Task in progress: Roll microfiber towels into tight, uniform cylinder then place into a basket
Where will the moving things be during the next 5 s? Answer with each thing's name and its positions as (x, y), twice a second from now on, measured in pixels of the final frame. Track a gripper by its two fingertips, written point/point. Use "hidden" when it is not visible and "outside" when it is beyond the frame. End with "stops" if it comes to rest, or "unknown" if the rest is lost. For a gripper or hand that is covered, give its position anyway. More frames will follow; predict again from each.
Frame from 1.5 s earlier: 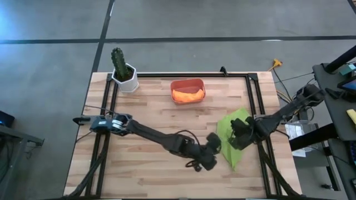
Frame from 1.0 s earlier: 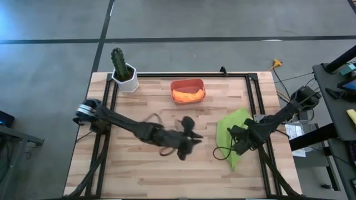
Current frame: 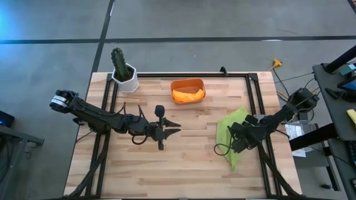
green microfiber towel: (234, 136) (233, 136) (233, 136) (230, 137) (228, 138) stops
robot's right gripper: (239, 131)/(241, 126) (239, 128)/(239, 126) (236, 124)/(236, 124) (228, 132)/(228, 132) (221, 139)/(221, 138) (218, 141)/(217, 138) (218, 139)/(217, 135) (216, 139)/(215, 135) (214, 138)/(214, 134) stops

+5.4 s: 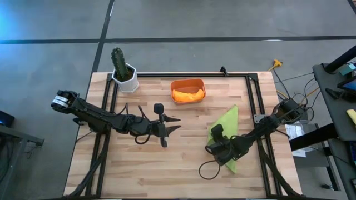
green microfiber towel: (226, 138) (226, 138) (213, 130) (201, 120) (200, 118) (200, 118) (201, 122) stops
robot's left gripper: (181, 120)/(181, 124) (181, 120)/(181, 124) (182, 122)/(183, 127) (181, 122)/(182, 127) (186, 114)/(188, 124) (197, 115)/(198, 126) (190, 118)/(191, 128) (185, 119)/(185, 129) (183, 122)/(183, 128) (181, 124)/(181, 126) (180, 122)/(180, 122)
robot's right gripper: (212, 136)/(211, 134) (211, 135)/(211, 135) (206, 119)/(206, 119) (211, 101)/(211, 101) (203, 110)/(203, 110) (202, 110)/(202, 110) (209, 109)/(209, 109) (213, 109)/(213, 109) stops

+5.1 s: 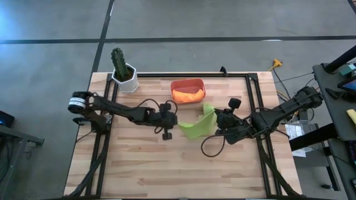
green microfiber towel: (200, 124) (196, 111) (188, 115) (192, 131) (203, 153) (203, 156) (202, 152) stops
robot's left gripper: (177, 122)/(177, 122) (162, 102)/(162, 102) (160, 97)/(160, 97) (159, 156)/(159, 156) (167, 174)/(167, 174) (178, 167)/(178, 172) (181, 172)/(180, 180) (183, 169)/(183, 177) (183, 172)/(184, 181) (184, 178)/(184, 186) (185, 175)/(185, 182)
robot's right gripper: (214, 109)/(214, 109) (216, 99)/(216, 99) (215, 97)/(215, 97) (221, 148)/(221, 148) (222, 171)/(222, 171) (220, 166)/(220, 166) (221, 150)/(221, 150) stops

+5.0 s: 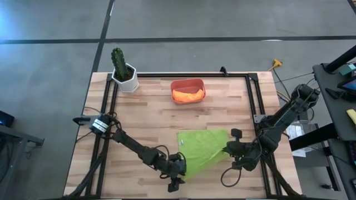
green microfiber towel: (202, 151) (202, 151) (204, 149) (206, 144) (206, 141) stops
robot's left gripper: (185, 175)/(185, 182) (182, 177)/(182, 178) (183, 164)/(183, 164) (181, 143)/(181, 143) (180, 139)/(180, 139) (178, 139)/(178, 139) (177, 136)/(177, 136) (178, 135)/(178, 135) (191, 137)/(191, 137) (194, 150)/(194, 150) (189, 156)/(189, 156)
robot's right gripper: (222, 150)/(222, 150) (224, 152)/(224, 152) (229, 153)/(229, 153) (233, 137)/(233, 137) (231, 128)/(231, 128) (229, 125)/(229, 125) (231, 123)/(231, 123) (228, 121)/(229, 121) (227, 122)/(229, 118) (225, 139)/(226, 135) (229, 141)/(230, 139)

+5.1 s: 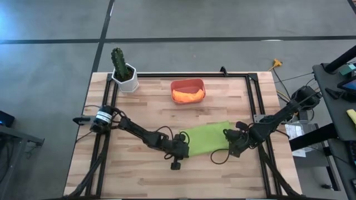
green microfiber towel: (207, 139) (207, 139) (206, 140) (205, 140) (202, 142) (199, 145) (197, 150) (195, 153) stops
robot's left gripper: (188, 157)/(188, 157) (187, 158)/(187, 158) (187, 160)/(187, 160) (191, 139)/(191, 139) (184, 140)/(184, 140) (180, 155)/(180, 155) (180, 170)/(180, 170) (177, 175)/(176, 175) (176, 171)/(173, 178) (174, 172)/(170, 179) (174, 172)/(170, 179)
robot's right gripper: (230, 141)/(230, 139) (231, 143)/(232, 140) (228, 141)/(228, 139) (218, 151)/(218, 148) (219, 139)/(220, 136) (214, 132)/(215, 129) (208, 127)/(208, 124) (209, 168)/(208, 165) (200, 183)/(197, 178) (196, 183)/(193, 180) (195, 179)/(193, 177)

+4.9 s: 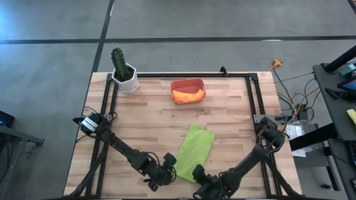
green microfiber towel: (194, 153) (194, 153) (195, 149) (195, 148) (195, 150) (194, 158) (194, 158) (196, 152) (196, 145) (194, 140) (193, 138)
robot's left gripper: (174, 172)/(170, 179) (179, 170)/(175, 176) (181, 168)/(177, 175) (180, 168)/(177, 176) (182, 162)/(180, 168) (182, 173)/(182, 173) (182, 175)/(182, 175) (187, 160)/(187, 160) (186, 150)/(186, 150) (183, 142)/(183, 143) (181, 136)/(181, 136)
robot's right gripper: (195, 178)/(193, 176) (193, 177)/(193, 177) (192, 167)/(192, 167) (192, 162)/(192, 162) (193, 160)/(193, 160) (203, 174)/(203, 173) (206, 174)/(206, 174) (210, 158)/(210, 158) (210, 143)/(210, 143) (208, 133)/(208, 133) (203, 128)/(203, 128)

